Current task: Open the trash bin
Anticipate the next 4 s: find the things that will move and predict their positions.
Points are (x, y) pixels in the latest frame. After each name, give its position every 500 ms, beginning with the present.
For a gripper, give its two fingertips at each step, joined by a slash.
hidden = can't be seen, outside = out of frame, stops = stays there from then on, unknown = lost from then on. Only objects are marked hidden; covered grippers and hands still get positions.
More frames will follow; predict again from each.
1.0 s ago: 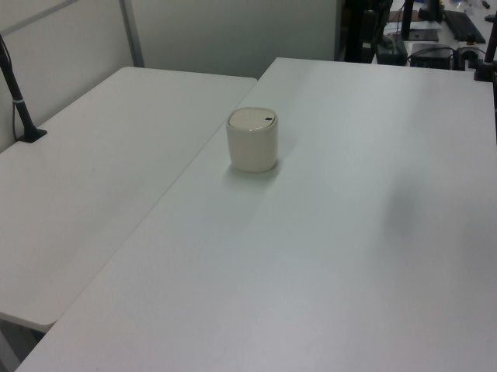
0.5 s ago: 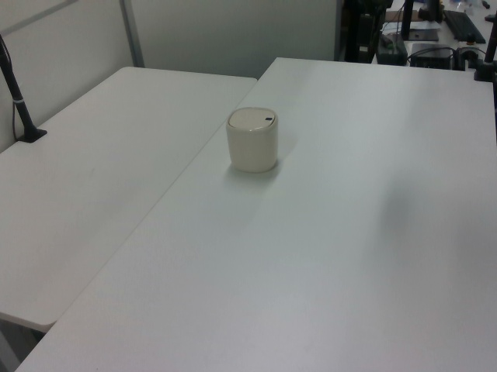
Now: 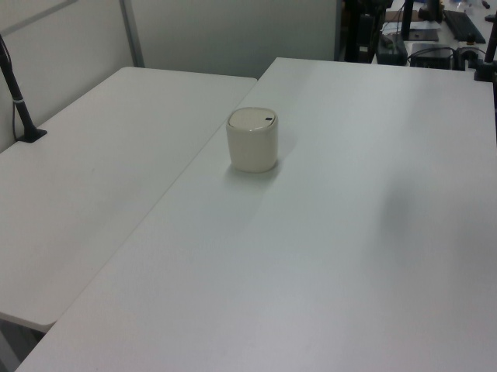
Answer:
cream trash bin lid: (249, 119) (249, 119) (249, 119) (249, 119) (249, 119) (249, 118) (249, 118) (239, 101) (236, 96)
gripper: (373, 47)/(363, 61) (369, 48)/(367, 62) (353, 59)/(351, 66) (300, 79)/(300, 79) (273, 94)/(273, 94) (266, 110)/(266, 110) (268, 117)/(267, 117) (296, 73)/(295, 73) (365, 51)/(350, 57)

